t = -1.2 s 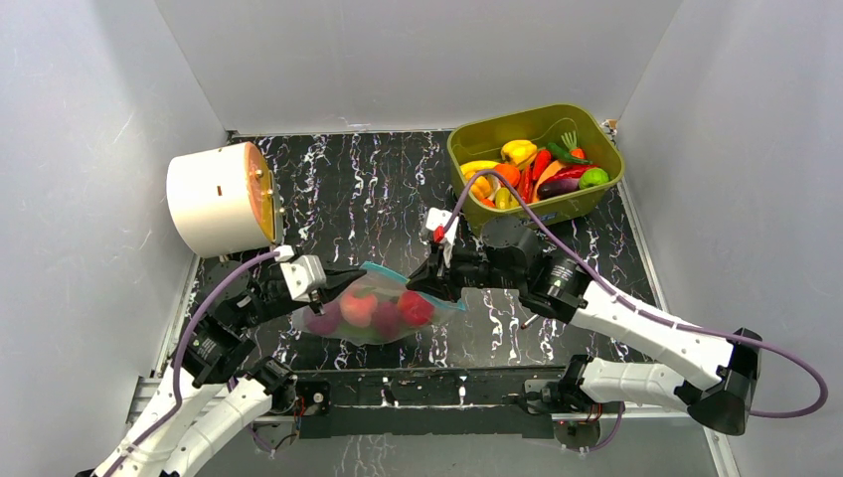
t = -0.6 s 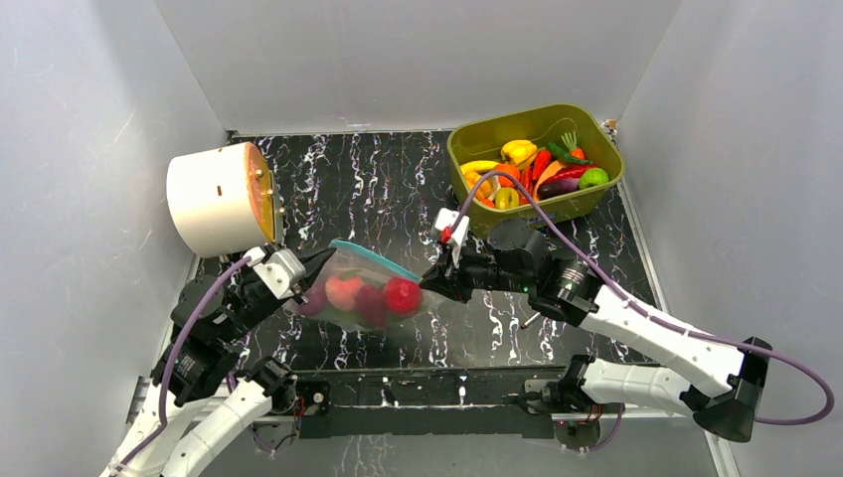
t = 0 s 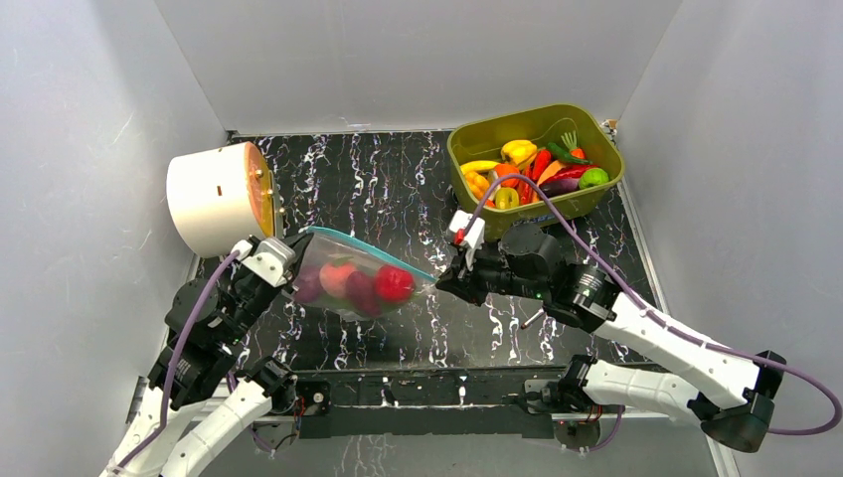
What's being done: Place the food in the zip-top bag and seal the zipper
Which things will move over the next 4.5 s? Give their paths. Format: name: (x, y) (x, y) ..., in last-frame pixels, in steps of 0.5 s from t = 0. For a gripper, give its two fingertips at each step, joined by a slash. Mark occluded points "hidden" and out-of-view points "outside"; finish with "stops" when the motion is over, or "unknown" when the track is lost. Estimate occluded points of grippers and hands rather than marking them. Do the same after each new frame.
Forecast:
clear zip-top bag of food with blue zipper: (360, 275) (362, 273) (368, 288) (364, 271) (358, 250) (357, 255) (363, 277) (366, 283) stops
robot's left gripper: (309, 231)/(309, 231) (310, 230)/(310, 230) (308, 230)/(314, 233) (295, 220)/(322, 234) (279, 210)/(312, 223) (297, 234)/(327, 240) (308, 247)/(335, 250) (301, 243)/(341, 250) (289, 223)/(330, 234) (297, 230)/(337, 238)
robot's right gripper: (437, 282)/(438, 282) (440, 285)/(441, 285) (425, 274)/(425, 274) (382, 212)/(382, 211) (378, 168)/(379, 167) (406, 280)/(406, 280) (408, 300)/(413, 284) (411, 281)/(432, 250) (431, 233)/(465, 218) (450, 219)/(485, 215)

